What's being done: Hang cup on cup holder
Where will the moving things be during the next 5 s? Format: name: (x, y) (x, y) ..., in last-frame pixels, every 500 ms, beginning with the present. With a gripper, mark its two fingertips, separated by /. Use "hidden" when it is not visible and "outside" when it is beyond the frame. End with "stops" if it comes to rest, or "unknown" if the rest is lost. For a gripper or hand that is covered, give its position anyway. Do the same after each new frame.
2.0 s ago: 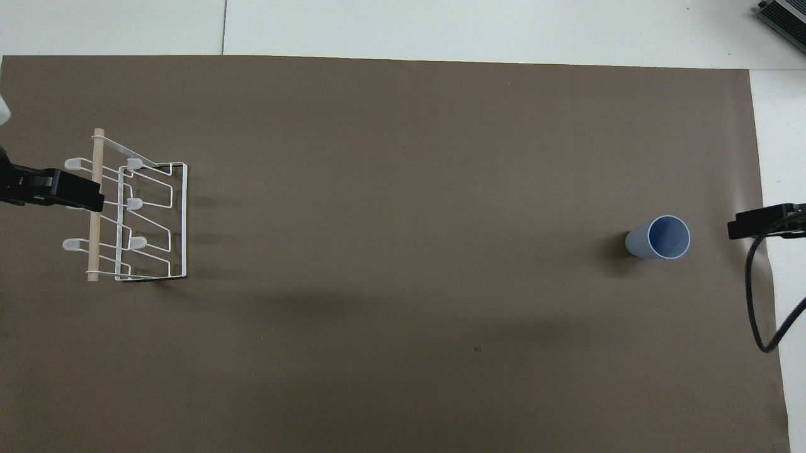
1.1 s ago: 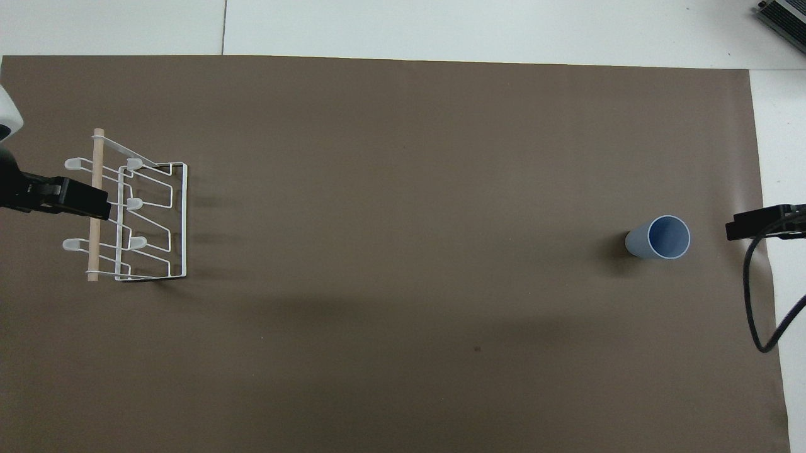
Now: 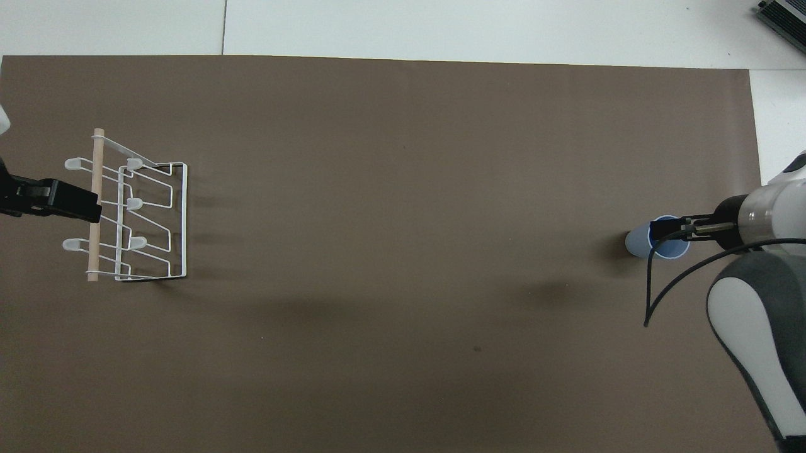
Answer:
blue cup: (659, 238) (659, 238) (659, 238) (657, 241) (643, 252) (624, 250) (536, 239) (460, 233) (423, 234) (338, 239) (302, 247)
robot's left gripper: (92, 213)/(19, 208) (91, 213)/(18, 208) (88, 212)/(15, 208) (92, 217)/(20, 213) (93, 218)/(21, 213) (102, 205)/(32, 201) (105, 214)/(35, 210) (127, 225)/(70, 235) (155, 202)/(121, 251) (213, 202)/(195, 263) (239, 188)/(229, 252)
robot's right gripper: (710, 227)/(654, 230) (675, 237)/(625, 239) (653, 246)/(607, 248) (636, 255)/(620, 256) (635, 256)/(631, 257) (608, 253)/(604, 254) (521, 240)/(518, 240) (439, 234)/(436, 234) (368, 237)/(366, 235) (325, 237)/(322, 236) (294, 248)/(291, 246)

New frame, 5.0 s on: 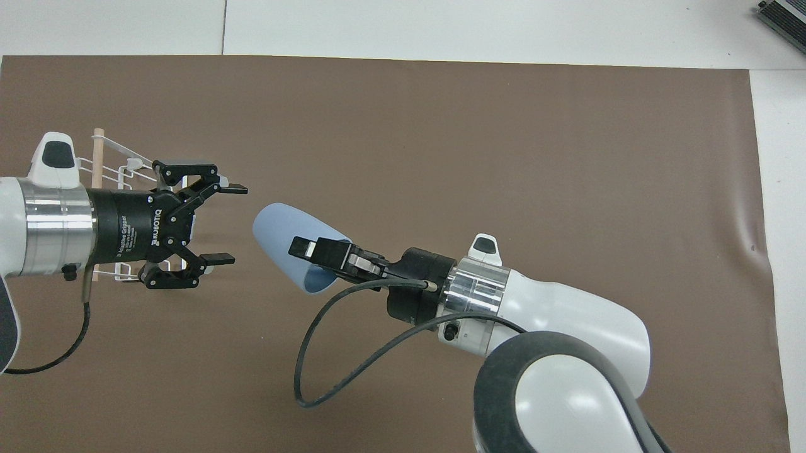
blue cup: (302, 247) (298, 249) (300, 248) (304, 247) (307, 243) (308, 243) (296, 238) (265, 228) (219, 204) (167, 156) (122, 130)
robot's left gripper: (239, 188)/(229, 252) (258, 183)/(247, 249) (278, 187)/(264, 251) (295, 190)/(279, 253) (298, 198)/(286, 246) (298, 198)/(286, 246) (292, 195)/(280, 243) (256, 189)/(239, 232) (205, 164)/(179, 200) (152, 110)/(119, 141) (107, 90)/(69, 116)
robot's right gripper: (295, 247)/(292, 246) (292, 249)/(289, 247) (293, 247)/(290, 246) (295, 246)/(292, 245) (300, 242)/(297, 240) (303, 248)/(290, 239) (318, 260)/(286, 240) (324, 253)/(288, 240) (368, 230)/(324, 240) (431, 184)/(385, 216) (481, 168)/(446, 215)

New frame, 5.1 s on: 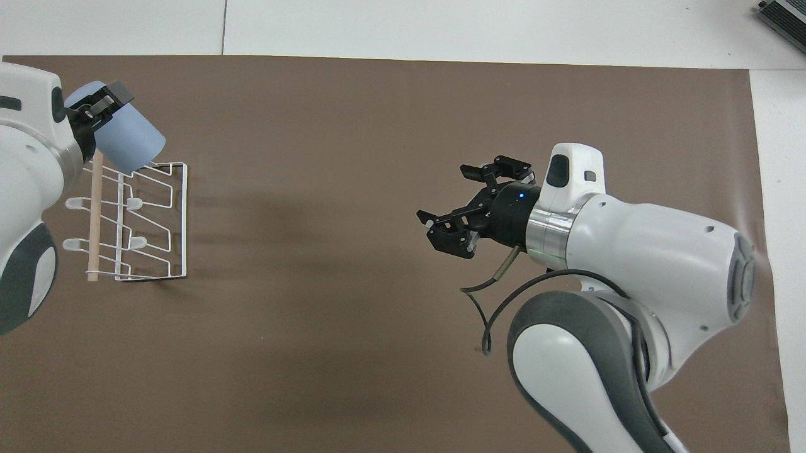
blue cup: (117, 127) (110, 123) (118, 147) (117, 148) (103, 144) (110, 151) (117, 157) (132, 166) (153, 174) stops
robot's left gripper: (107, 90)/(68, 116) (108, 107)/(69, 129) (117, 118)/(78, 139) (115, 119)/(76, 139) (102, 114)/(62, 134) (106, 122)/(67, 142) (117, 130)/(78, 150) (123, 137)/(82, 157) (126, 135)/(77, 160) (129, 121)/(84, 153) (126, 113)/(85, 154)
robot's right gripper: (487, 167)/(453, 216) (547, 182)/(505, 226) (671, 173)/(614, 202) (753, 196)/(677, 211) (785, 203)/(708, 208) (767, 215)/(695, 216) (774, 217)/(702, 217) stops

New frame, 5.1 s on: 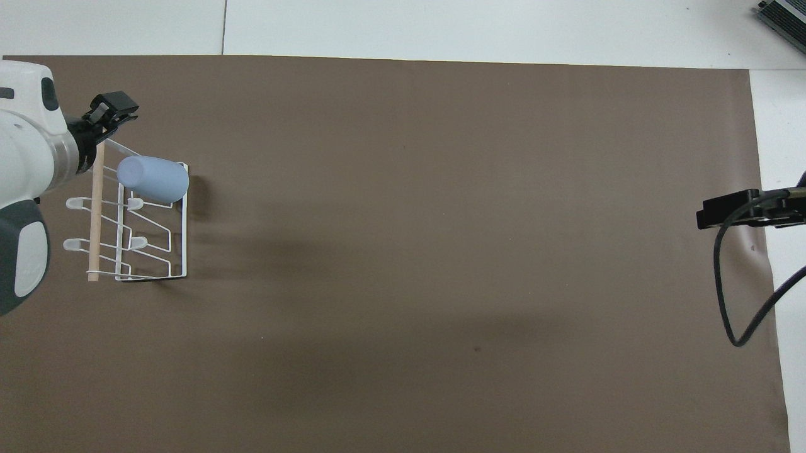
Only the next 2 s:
robot's left gripper: (128, 116)/(87, 158) (118, 187)/(57, 208) (110, 223)/(43, 224) (93, 217)/(23, 212) (98, 223)/(28, 218)

